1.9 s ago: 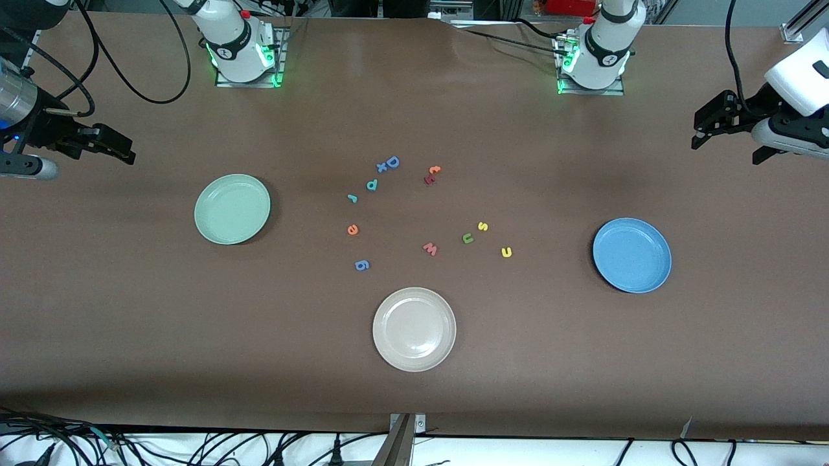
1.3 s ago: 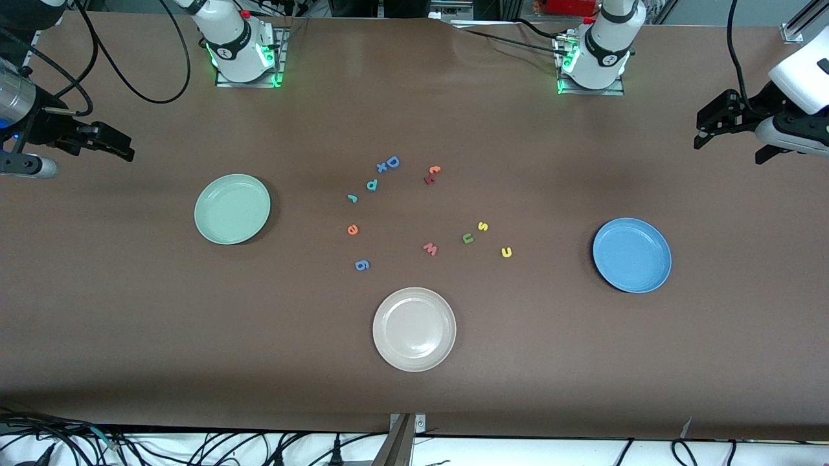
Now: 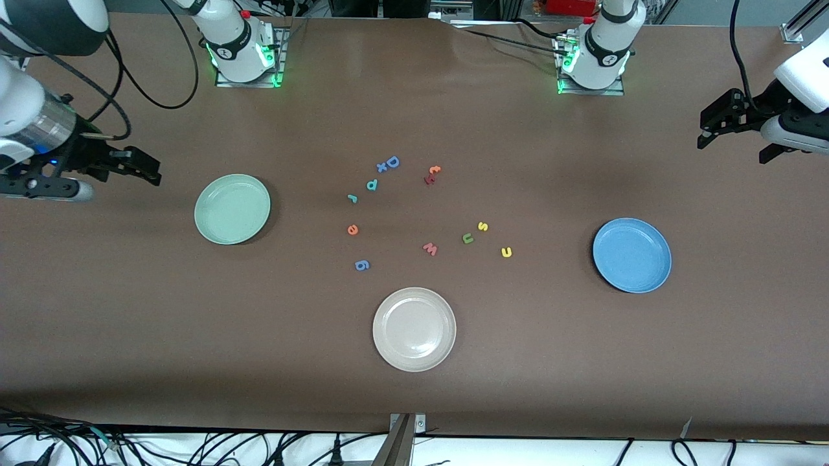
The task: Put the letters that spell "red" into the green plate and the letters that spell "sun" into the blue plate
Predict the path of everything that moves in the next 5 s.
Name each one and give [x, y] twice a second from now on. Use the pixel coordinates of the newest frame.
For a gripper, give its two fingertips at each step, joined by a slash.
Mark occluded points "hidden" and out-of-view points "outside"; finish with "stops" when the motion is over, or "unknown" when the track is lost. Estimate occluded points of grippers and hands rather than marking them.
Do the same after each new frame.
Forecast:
robot's left gripper: [701, 144]/[758, 158] [701, 144]/[758, 158] [701, 144]/[758, 157] [701, 144]/[757, 157] [700, 144]/[757, 158] [691, 162]/[746, 175] [670, 171]/[719, 184] [647, 189]/[691, 201] [599, 213]/[637, 218] [534, 221]/[570, 219] [507, 234]/[541, 229]
robot's right gripper: [110, 178]/[158, 181] [187, 184]/[233, 182] [266, 188]/[308, 194] [321, 171]/[356, 183] [347, 163]/[376, 172] [365, 174]/[379, 178] [364, 181]/[377, 184] [366, 185]/[379, 188] [366, 188]/[374, 190] [326, 199]/[336, 200] [260, 213]/[270, 212]

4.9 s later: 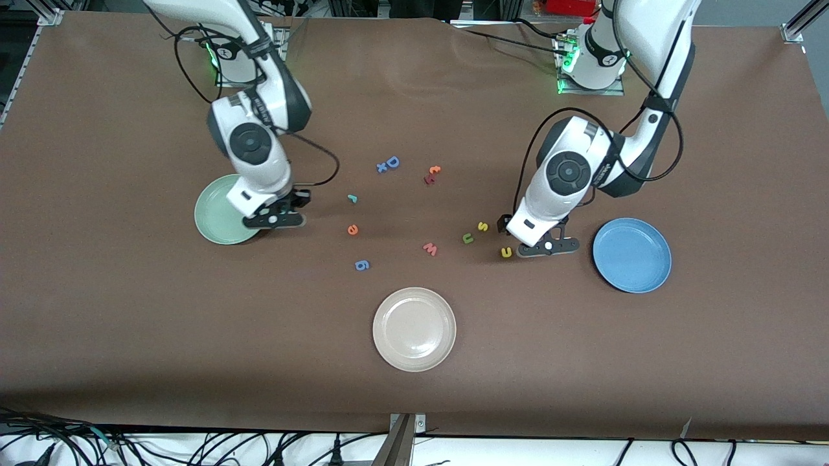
robot's left gripper: [508, 231]/[543, 227] [504, 244]/[535, 234] [494, 244]/[523, 234] [496, 250]/[526, 242] [494, 254]/[525, 249] [494, 255]/[523, 251] [493, 253]/[522, 250] [496, 252]/[517, 250] [501, 251]/[513, 250] [502, 251]/[514, 250] [554, 259]/[567, 260]
robot's right gripper: [279, 210]/[290, 210] [233, 208]/[244, 207] [227, 208]/[245, 206] [240, 206]/[275, 205] [297, 192]/[328, 198] [332, 190]/[356, 203] [339, 190]/[360, 203] [346, 194]/[358, 201] [349, 196]/[357, 200] [337, 196]/[346, 201] [265, 200]/[276, 202]

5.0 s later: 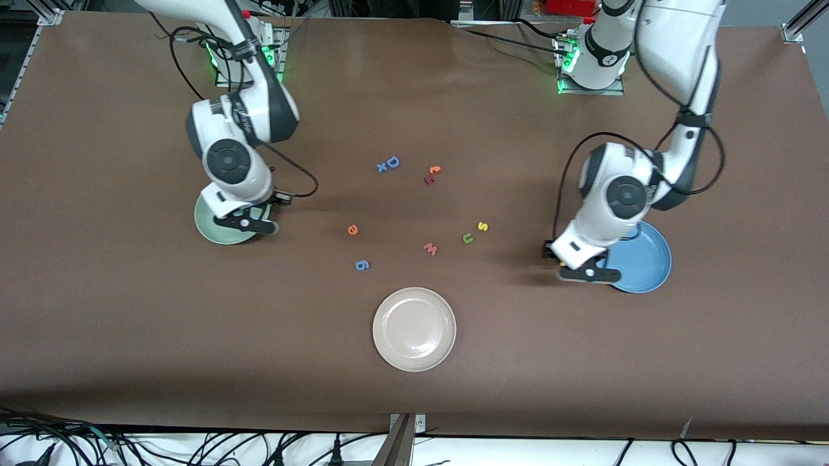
robot's left gripper: [558, 259]/[571, 260] [609, 251]/[622, 254] [612, 249]/[627, 253] [595, 247]/[628, 257] [525, 233]/[559, 237] [489, 220]/[522, 220] [469, 220]/[501, 223] [472, 219]/[502, 225] [472, 219]/[499, 223] stops
robot's right gripper: [262, 200]/[273, 202] [220, 194]/[231, 194] [212, 196]/[222, 196] [207, 199]/[239, 199] [228, 214]/[264, 208] [264, 232]/[301, 221] [306, 242]/[330, 234] [334, 240]/[356, 233] [337, 234]/[359, 229] [342, 234]/[354, 231] [333, 235]/[342, 233]

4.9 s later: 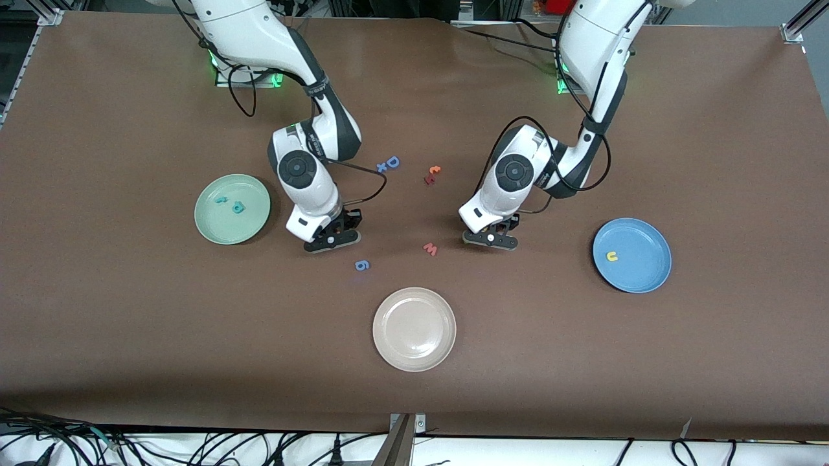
robot's left gripper: [471, 223]/[495, 227] [475, 225]/[494, 228] [478, 226]/[489, 228] [485, 230]/[494, 232] [531, 253]/[541, 256] [590, 261]/[599, 266] [627, 255]/[637, 261] [629, 248]/[650, 261] [575, 245]/[607, 261] [506, 235]/[541, 240] [480, 227]/[511, 242]
robot's right gripper: [336, 235]/[346, 232] [278, 233]/[288, 230] [235, 215]/[245, 211] [215, 219]/[225, 217] [206, 222]/[233, 215] [202, 210]/[235, 204] [191, 194]/[228, 184] [194, 186]/[232, 179] [149, 172]/[194, 167] [103, 159]/[149, 159] [89, 162]/[134, 162]

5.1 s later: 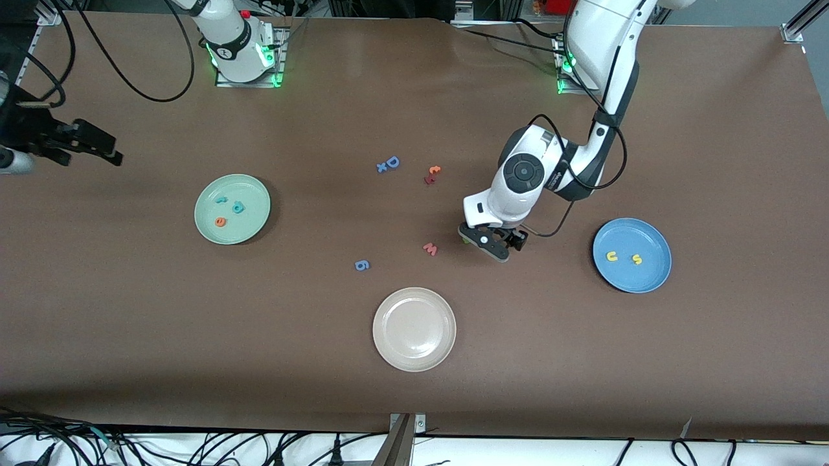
green letter n: [468, 238] hidden [468, 238] [468, 238] [468, 238] [468, 238] hidden hidden [620, 242] stops
robot's left gripper: [478, 226]/[507, 244] [478, 223]/[500, 248] [461, 220]/[481, 245] [461, 225]/[478, 250] [462, 229]/[476, 250] [467, 239]/[473, 248] [499, 255]/[505, 263] [584, 251]/[591, 258] [623, 237]/[631, 243] [625, 247]/[649, 263] [641, 234]/[679, 250]
robot's right gripper: [74, 162]/[121, 162] [60, 153]/[112, 153] [64, 153]/[115, 153] [63, 161]/[114, 161] stops

